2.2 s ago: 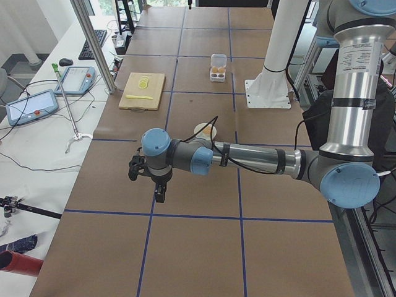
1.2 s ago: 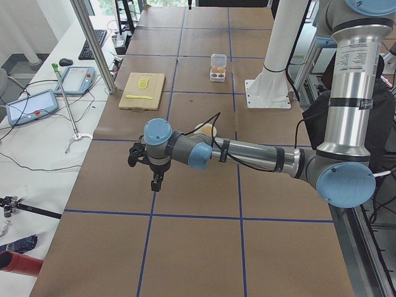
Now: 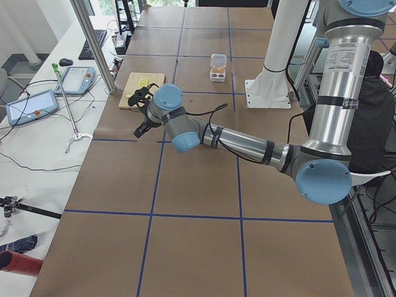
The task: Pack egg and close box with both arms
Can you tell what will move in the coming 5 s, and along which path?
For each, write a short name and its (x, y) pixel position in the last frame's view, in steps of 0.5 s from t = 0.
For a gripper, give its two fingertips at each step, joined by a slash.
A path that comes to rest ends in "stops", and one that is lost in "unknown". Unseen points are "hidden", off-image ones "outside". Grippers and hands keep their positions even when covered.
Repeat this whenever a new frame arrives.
brown egg: hidden hidden hidden hidden (209, 132) (209, 132) (208, 132) (207, 133) (204, 131) (199, 117) (192, 96)
robot's left gripper: (140, 134)/(155, 121) (170, 123)/(183, 110) (192, 126)/(198, 114) (202, 133)/(204, 124) (203, 134)/(205, 125) (206, 135)/(208, 126) (206, 137)/(208, 128) (206, 137)/(208, 130) (204, 134)/(206, 128) (188, 118)/(193, 113) (184, 95)/(189, 91)

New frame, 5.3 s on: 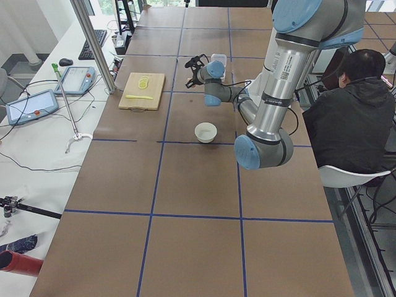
brown egg: (189, 84) (196, 77) (204, 71) (210, 68) (211, 71) (213, 74) (213, 75) (213, 75) hidden hidden hidden
robot's left gripper: (189, 84)/(195, 80) (200, 78)/(207, 76) (205, 69)/(211, 68) (208, 67)/(214, 65) (208, 67)/(215, 65) (209, 67)/(216, 65) (208, 67)/(217, 65) (205, 65)/(216, 62) (193, 72)/(205, 68) (168, 83)/(181, 77) (138, 110)/(154, 104)

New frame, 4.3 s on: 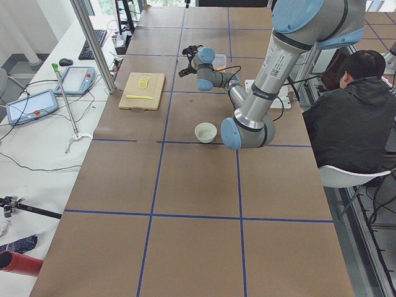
robot's left gripper: (176, 78)/(189, 73) (146, 99)/(160, 93) (132, 152)/(147, 143) (148, 212)/(160, 194) (169, 224)/(177, 202) (168, 222)/(176, 200) (165, 219)/(174, 198) (164, 218)/(173, 196) stops
robot's right gripper: (196, 15)/(195, 10) (196, 16)/(196, 11) (196, 15)/(196, 11) (196, 17)/(195, 12) (197, 26)/(196, 21) (202, 47)/(202, 44) (209, 62)/(209, 62) (211, 68)/(212, 67) (211, 68)/(211, 67) (211, 62)/(212, 61) (214, 52)/(214, 51)

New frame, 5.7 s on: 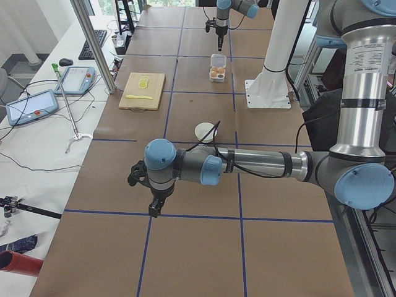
robot's left gripper: (158, 213)/(169, 192) (157, 211)/(169, 191) (157, 211)/(168, 191) (157, 211)/(169, 191) (158, 214)/(169, 193) (165, 221)/(174, 200) (170, 223)/(179, 202) (170, 221)/(179, 200) stops
robot's right gripper: (225, 58)/(225, 57) (225, 63)/(225, 62) (224, 63)/(224, 63) (221, 59)/(221, 58) (214, 43)/(214, 42) (207, 22)/(207, 21) (211, 16)/(211, 12) (214, 17)/(214, 11) stops

